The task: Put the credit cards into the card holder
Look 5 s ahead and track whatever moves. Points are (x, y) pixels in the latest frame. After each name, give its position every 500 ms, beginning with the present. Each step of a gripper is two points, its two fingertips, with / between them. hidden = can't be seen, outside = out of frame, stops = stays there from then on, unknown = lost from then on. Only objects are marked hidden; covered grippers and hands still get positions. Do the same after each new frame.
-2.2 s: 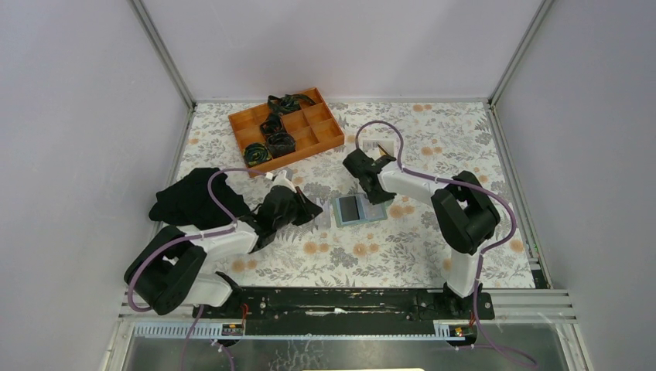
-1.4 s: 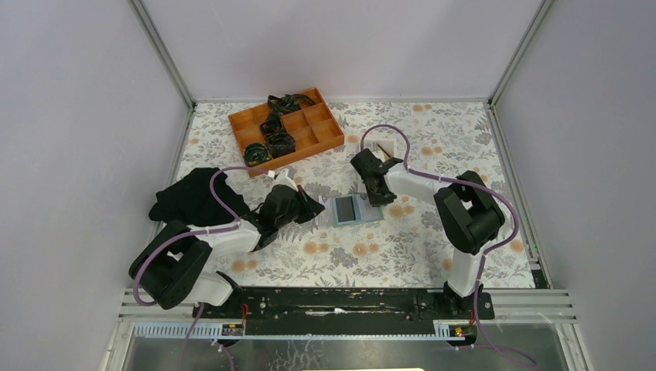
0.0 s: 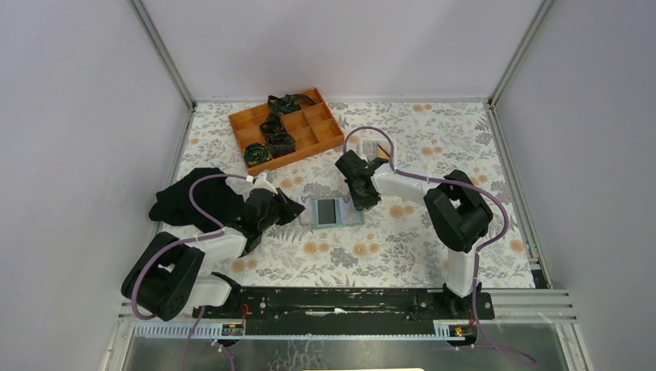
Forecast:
silver credit card: (304, 211) (308, 211) (309, 210) (310, 210) (310, 210) (309, 210) (311, 211) (314, 212) (322, 209) (330, 208) (333, 208)
robot's left gripper: (303, 205)/(303, 205) (306, 206)/(306, 206) (308, 205)/(308, 205) (311, 204)/(311, 204) (310, 205)/(310, 205) (306, 204)/(306, 204) (309, 205)/(309, 205) (313, 208)/(313, 208) (323, 205)/(323, 205) (334, 206)/(334, 206) (331, 202)/(331, 202)

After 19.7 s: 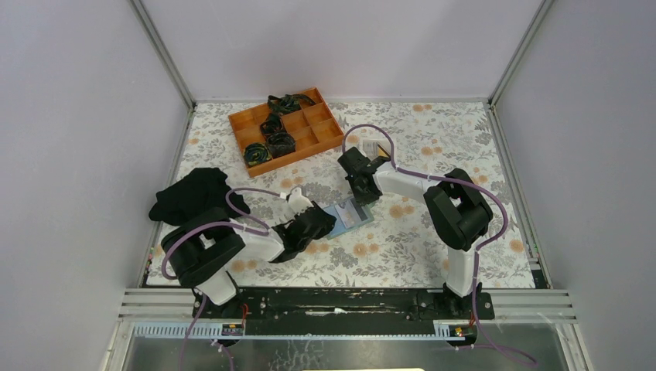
green and blue card holder: (346, 218) (346, 218) (346, 218) (346, 218) (335, 223) (331, 223) stops
robot's left gripper: (333, 218)/(334, 217) (338, 214)/(338, 214) (343, 213)/(343, 213) (345, 212)/(345, 212) (332, 203)/(334, 203) (302, 220)/(309, 217) (293, 216)/(304, 211) (286, 231)/(298, 226) (293, 233)/(305, 228) (300, 230)/(312, 225) (299, 226)/(311, 220)
robot's right gripper: (363, 204)/(367, 203) (363, 204)/(367, 203) (363, 204)/(367, 203) (363, 204)/(367, 203) (351, 208)/(362, 204) (339, 194)/(354, 190) (341, 161)/(358, 159) (342, 199)/(367, 198) (344, 224)/(367, 223) (341, 220)/(362, 220) (333, 218)/(352, 220)

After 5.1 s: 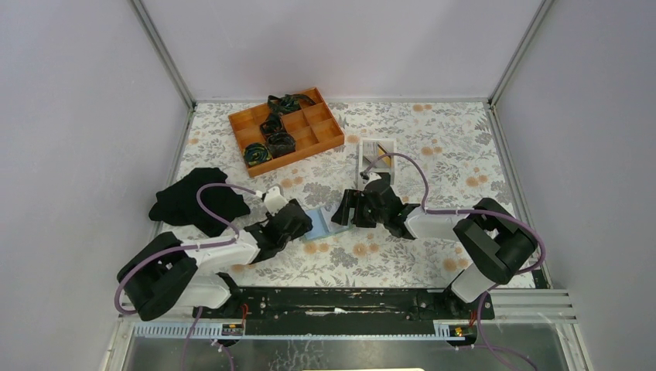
green and blue card holder: (326, 221) (329, 217) (334, 215) (337, 214) stops
robot's left gripper: (298, 224)/(310, 219) (300, 215)/(312, 209) (313, 208)/(324, 203) (322, 204)/(333, 199) (326, 206)/(335, 201) (332, 206)/(341, 202) (340, 211)/(348, 207) (340, 217)/(345, 214) (342, 220)/(342, 219) stops
robot's right gripper: (332, 219)/(351, 221) (331, 219)/(348, 221) (329, 220)/(347, 222) (334, 224)/(352, 225) (341, 225)/(359, 227) (351, 228)/(369, 230) (360, 230)/(378, 232) (360, 215)/(375, 217) (357, 207)/(369, 209) (356, 206)/(364, 207) (359, 207)/(361, 207)

